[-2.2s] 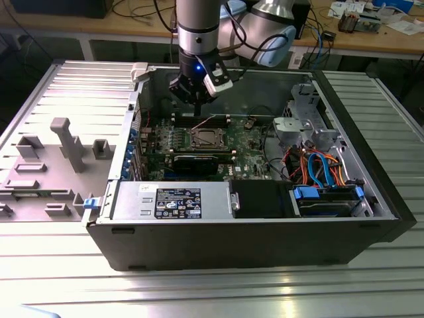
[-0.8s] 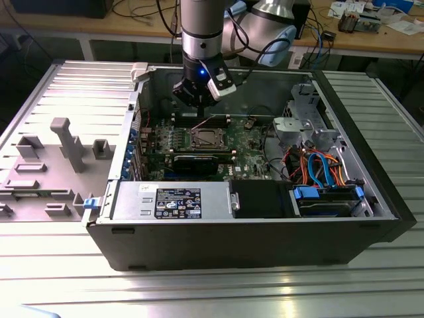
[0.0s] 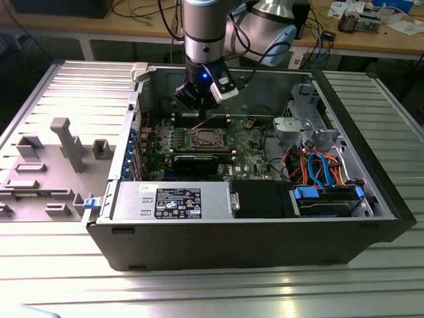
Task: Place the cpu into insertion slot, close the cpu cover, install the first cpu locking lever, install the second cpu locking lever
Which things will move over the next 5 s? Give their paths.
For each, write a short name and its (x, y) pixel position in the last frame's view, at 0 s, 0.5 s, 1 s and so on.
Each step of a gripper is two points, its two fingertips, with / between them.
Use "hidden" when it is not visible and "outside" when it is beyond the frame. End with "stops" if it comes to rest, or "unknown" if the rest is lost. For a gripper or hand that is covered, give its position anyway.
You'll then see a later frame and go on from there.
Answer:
gripper: (202, 118)/(202, 118) (202, 120)/(202, 120) (203, 121)/(202, 121) (203, 120)/(203, 120) (203, 120)/(203, 120) (204, 120)/(204, 120) (205, 121)/(205, 121) (207, 122)/(206, 122) (209, 123)/(209, 123) (211, 124)/(211, 124) (213, 125)/(213, 125)

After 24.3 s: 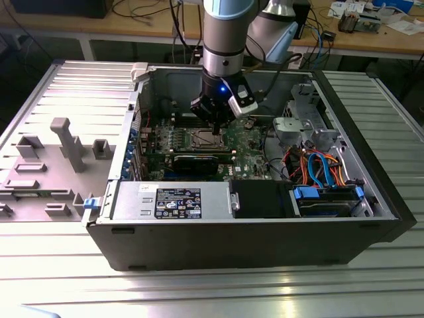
gripper: (216, 132)/(216, 132) (216, 131)/(216, 131) (217, 131)/(216, 131) (217, 134)/(217, 134) (217, 133)/(217, 133) (217, 135)/(217, 135) (217, 135)/(217, 135) (214, 136)/(213, 136) (212, 138)/(212, 138) (210, 141)/(210, 141) (206, 143)/(206, 143)

